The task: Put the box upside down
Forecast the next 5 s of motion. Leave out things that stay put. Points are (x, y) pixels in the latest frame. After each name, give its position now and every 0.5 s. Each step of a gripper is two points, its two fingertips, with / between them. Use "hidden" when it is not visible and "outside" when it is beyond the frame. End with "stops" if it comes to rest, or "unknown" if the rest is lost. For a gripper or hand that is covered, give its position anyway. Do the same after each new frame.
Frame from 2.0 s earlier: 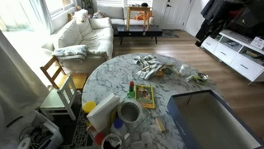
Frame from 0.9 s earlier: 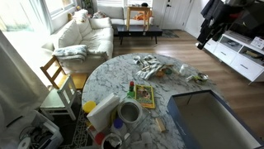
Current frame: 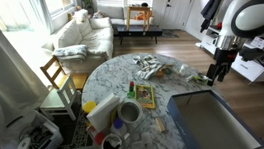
dark blue shoe box: (215, 125) (215, 125) (215, 125) (215, 125) (215, 125) (215, 125) (215, 125) (215, 125) (217, 124) (216, 116) (215, 105)
gripper: (220, 81)/(210, 85) (220, 82)/(210, 86) (223, 92)/(214, 96) (223, 94)/(213, 98) (224, 96)/(215, 100) (230, 99)/(223, 104) (230, 104)/(224, 109) (227, 109)/(224, 111) (224, 106)/(224, 106) (221, 94)/(221, 94) (218, 78)/(218, 78)

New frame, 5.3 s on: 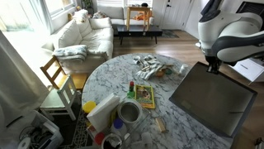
dark blue shoe box: (214, 99) (213, 99) (211, 99) (212, 97) (213, 96) (214, 96) stops
gripper: (217, 73)/(216, 73) (216, 72)/(216, 72) (211, 71)/(211, 71) (213, 68)/(212, 69) (218, 69)/(217, 69) (217, 71)/(216, 72) (217, 71)/(216, 71) (216, 70)/(216, 70) (212, 76)/(212, 76) (212, 72)/(206, 78) (213, 64)/(201, 78)

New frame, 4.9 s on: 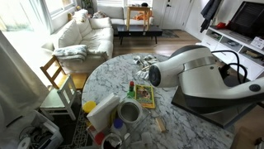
gripper: (213, 64)/(201, 77) (214, 60)/(204, 76) (216, 61)/(210, 78) (216, 68)/(215, 83) (216, 67)/(216, 81) (216, 62)/(214, 70) (208, 66)/(207, 69) (207, 64)/(206, 65) (205, 67)/(204, 68) (203, 70)/(198, 73) (203, 73)/(195, 78)

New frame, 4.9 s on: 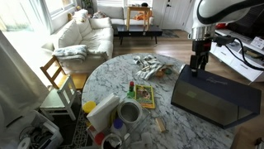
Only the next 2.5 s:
dark blue shoe box: (214, 96) (217, 106) (211, 127) (207, 137) stops
gripper: (202, 72)/(195, 77) (209, 81)/(201, 87) (220, 88)/(214, 97) (222, 90)/(216, 100) (213, 82)/(205, 89) (215, 58)/(211, 61)

